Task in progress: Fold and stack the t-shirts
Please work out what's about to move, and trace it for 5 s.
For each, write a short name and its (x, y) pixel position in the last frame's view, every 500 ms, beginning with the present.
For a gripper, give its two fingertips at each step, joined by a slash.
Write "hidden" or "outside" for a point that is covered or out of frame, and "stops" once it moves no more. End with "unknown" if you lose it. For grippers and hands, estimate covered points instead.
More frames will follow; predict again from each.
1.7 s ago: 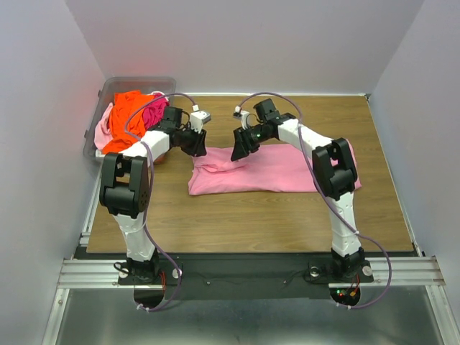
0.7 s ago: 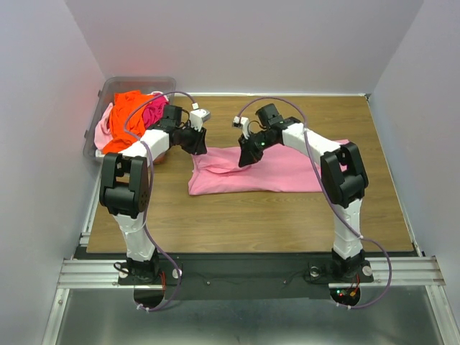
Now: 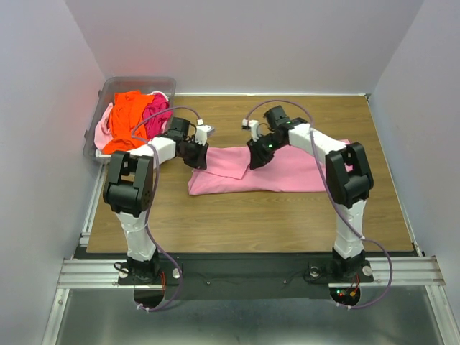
pink t-shirt: (275, 169) (270, 173) (268, 178) (267, 177) (264, 175) (261, 175) (258, 175) (250, 165) (247, 161) (244, 159) (243, 157)
robot's left gripper: (204, 167)/(206, 167) (209, 132)/(210, 133) (214, 130)/(218, 131) (218, 153)/(219, 154) (229, 128)/(233, 130) (234, 122)/(237, 123) (236, 141)/(236, 141) (226, 127)/(231, 129) (225, 132)/(230, 135) (225, 146)/(229, 148) (218, 147)/(222, 150)
robot's right gripper: (251, 169)/(252, 167) (294, 182)/(296, 181) (265, 207)/(267, 206) (289, 195)/(291, 193) (255, 205)/(258, 204) (266, 201)/(268, 200) (259, 210)/(261, 209) (247, 167)/(250, 166) (251, 158)/(255, 156) (249, 159)/(253, 158) (244, 156)/(253, 153)

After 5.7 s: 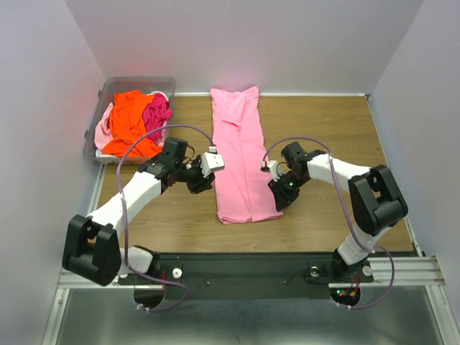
pink t-shirt: (243, 157) (241, 158) (239, 158) (239, 158) (238, 162) (238, 161) (238, 153) (237, 147) stops
robot's left gripper: (210, 178)/(213, 187) (212, 197)/(212, 208) (216, 210)/(213, 222) (215, 215)/(213, 221) (218, 213)/(218, 213) (215, 213)/(215, 213) (217, 171)/(217, 171) (213, 145)/(213, 145) (209, 129)/(211, 139) (213, 164)/(215, 175) (217, 177)/(217, 189)
robot's right gripper: (277, 210)/(279, 208) (269, 219)/(273, 212) (274, 225)/(274, 208) (267, 221)/(266, 212) (264, 209)/(264, 209) (269, 211)/(269, 211) (268, 176)/(268, 176) (263, 150)/(263, 150) (261, 152)/(266, 136) (262, 180)/(264, 168) (263, 186)/(264, 174)

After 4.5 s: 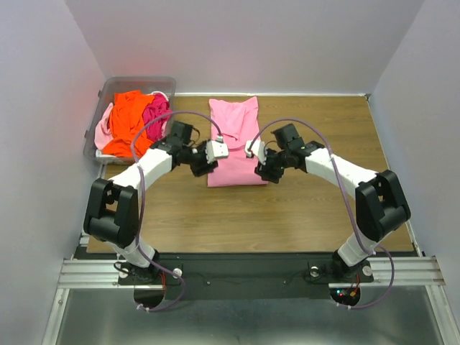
pink t-shirt: (236, 145) (236, 145) (236, 142) (238, 155) (239, 172) (240, 185) (240, 186) (238, 201) stops
robot's left gripper: (212, 160)/(214, 171) (217, 176)/(218, 188) (215, 181)/(215, 181) (216, 178)/(216, 178) (217, 202)/(217, 202) (215, 165)/(215, 165) (216, 170)/(216, 170) (213, 174)/(214, 178) (218, 178)/(219, 182) (232, 178)/(233, 187) (237, 173)/(238, 185)
robot's right gripper: (262, 178)/(265, 166) (262, 186)/(264, 174) (263, 179)/(263, 179) (269, 171)/(269, 171) (275, 202)/(275, 202) (271, 172)/(271, 172) (265, 172)/(265, 172) (268, 175)/(270, 171) (264, 185)/(265, 184) (245, 162)/(246, 161) (240, 172)/(241, 171)

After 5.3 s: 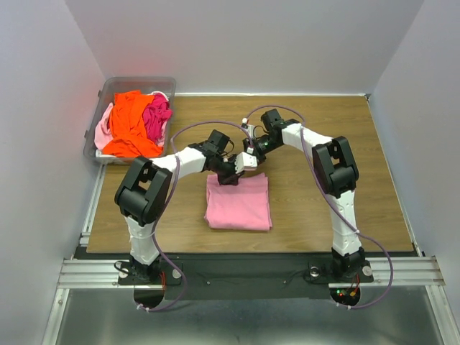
pink t-shirt: (238, 202) (239, 203) (238, 201) (237, 197) (237, 197) (237, 197) (239, 188) (241, 176) (241, 176) (239, 177) (237, 178)
robot's left gripper: (238, 182)/(238, 184) (241, 179)/(241, 179) (238, 179)/(238, 179) (236, 171)/(237, 171) (237, 171)/(237, 172) (215, 143)/(219, 151) (223, 183)/(227, 185) (219, 156)/(222, 157) (227, 175)/(230, 176) (222, 176)/(224, 178) (225, 198)/(227, 197)
robot's right gripper: (239, 172)/(241, 171) (236, 174)/(237, 174) (236, 185)/(237, 185) (237, 186)/(237, 186) (234, 166)/(239, 163) (257, 140)/(264, 137) (247, 179)/(251, 180) (253, 153)/(256, 154) (250, 171)/(253, 173) (253, 168)/(256, 169) (245, 200)/(248, 202)

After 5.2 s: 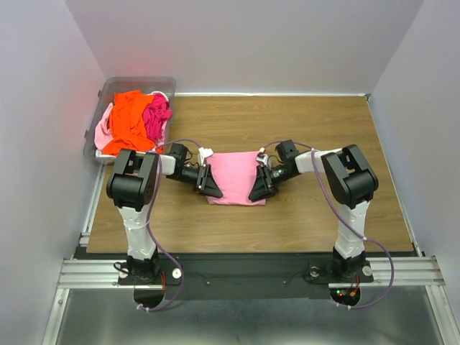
pink t-shirt: (236, 178) (235, 176) (235, 175) (235, 173) (237, 172) (278, 167) (340, 154) (341, 155) (341, 155) (341, 151) (344, 135)
robot's left gripper: (220, 196)/(222, 195) (216, 164)/(219, 166) (218, 153)/(221, 153) (194, 107)/(208, 113) (170, 127)/(189, 131) stops
robot's right gripper: (250, 199)/(253, 201) (247, 165)/(250, 165) (252, 153)/(255, 154) (253, 130)/(268, 127) (225, 180)/(241, 170) (273, 174)/(290, 164) (330, 163)/(345, 152) (334, 166)/(355, 160) (329, 181)/(351, 182) (328, 172)/(349, 176) (330, 153)/(351, 157)

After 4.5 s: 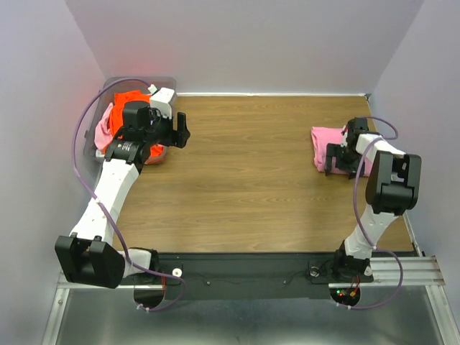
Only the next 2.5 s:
pink t-shirt: (341, 151) (344, 135) (346, 121) (346, 113) stops
robot's right gripper: (328, 174)/(349, 177) (330, 154)/(350, 158) (335, 143)/(355, 145) (338, 133)/(357, 135) (337, 135)/(356, 135) (337, 124)/(360, 122)

